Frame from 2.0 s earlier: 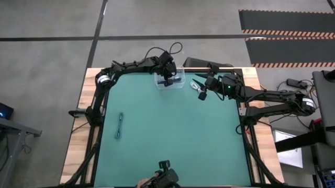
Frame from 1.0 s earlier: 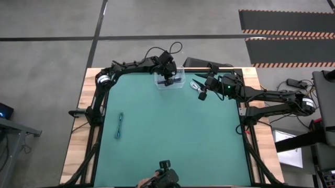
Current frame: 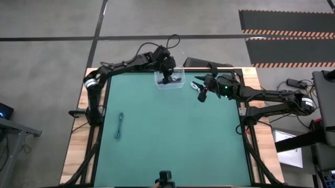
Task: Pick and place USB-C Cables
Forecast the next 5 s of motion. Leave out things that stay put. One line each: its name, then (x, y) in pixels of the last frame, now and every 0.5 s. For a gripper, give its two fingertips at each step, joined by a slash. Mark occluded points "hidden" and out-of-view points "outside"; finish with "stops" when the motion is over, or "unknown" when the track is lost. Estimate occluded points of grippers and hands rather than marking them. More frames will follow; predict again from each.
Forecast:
white coiled USB-C cable: (195, 86) (195, 86) (195, 86) (195, 86) (195, 86) (195, 86) (196, 87) (194, 89) (190, 88) (184, 82) (184, 77)
left gripper: (171, 69)/(172, 75) (167, 73)/(168, 79) (163, 77)/(163, 83) (162, 78)/(161, 84) (162, 78)/(161, 84) (162, 78)/(161, 84) (162, 78)/(161, 84) (162, 78)/(161, 84) (163, 78)/(162, 84) (165, 77)/(165, 83) (169, 75)/(170, 81)
right gripper: (192, 81)/(194, 76) (193, 83)/(196, 78) (194, 85)/(198, 79) (195, 86)/(199, 81) (195, 87)/(200, 82) (196, 88)/(200, 84) (197, 87)/(199, 85) (195, 88)/(196, 86) (190, 87)/(191, 85) (184, 82)/(184, 81) (183, 79)/(183, 77)

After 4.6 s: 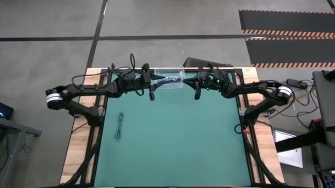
left gripper: (165, 77)/(165, 83) (170, 75)/(171, 80) (174, 73)/(176, 79) (175, 74)/(176, 79) (176, 74)/(177, 79) (180, 76)/(181, 80) stops

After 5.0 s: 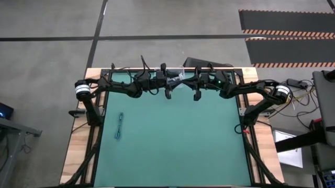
white coiled USB-C cable: (180, 78) (178, 78) (179, 78) (179, 79) (180, 78) (180, 77) (177, 74) (170, 70) (172, 69) (176, 72) (176, 75)
left gripper: (180, 75)/(182, 82) (180, 75)/(182, 81) (180, 76)/(181, 80) (181, 77)/(181, 79) (181, 77)/(182, 78) (183, 75)/(183, 77) (178, 72)/(178, 74) (170, 68)/(170, 69) (174, 66)/(174, 68) (178, 68)/(178, 70) (177, 72)/(177, 73)
right gripper: (180, 81)/(180, 80) (178, 81)/(178, 80) (178, 81)/(178, 80) (179, 82)/(179, 80) (182, 86)/(182, 81) (186, 86)/(186, 81) (188, 86)/(189, 80) stops

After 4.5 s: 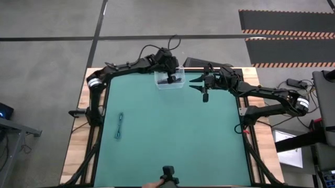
white coiled USB-C cable: (176, 72) (176, 75) (175, 78) (175, 81) stops
left gripper: (178, 68)/(178, 70) (177, 72)/(177, 73) (176, 75)/(176, 77) (175, 78)/(175, 80) (174, 76)/(176, 79) (174, 74)/(176, 79) (173, 74)/(176, 79) (165, 84)/(169, 88) (153, 104)/(158, 106) (134, 114)/(140, 117) (118, 121)/(125, 123)

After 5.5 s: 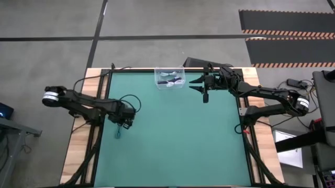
teal bundled USB-C cable: (119, 126) (119, 127) (121, 125) (138, 113) (156, 101) (166, 87) (168, 79) (169, 74) stops
left gripper: (116, 124)/(124, 126) (118, 125)/(121, 126) (120, 123)/(123, 124) (138, 111)/(140, 113) (157, 98)/(159, 99) (169, 84)/(170, 86) (171, 75)/(171, 77) (171, 71)/(172, 73) stops
right gripper: (188, 87)/(188, 82) (188, 87)/(188, 82) (188, 87)/(188, 82) (188, 87)/(188, 82) (188, 87)/(188, 82) (188, 87)/(188, 82) (188, 87)/(188, 82) (188, 85)/(189, 80) (183, 78)/(185, 72) (174, 74)/(176, 67) (171, 72)/(173, 68)

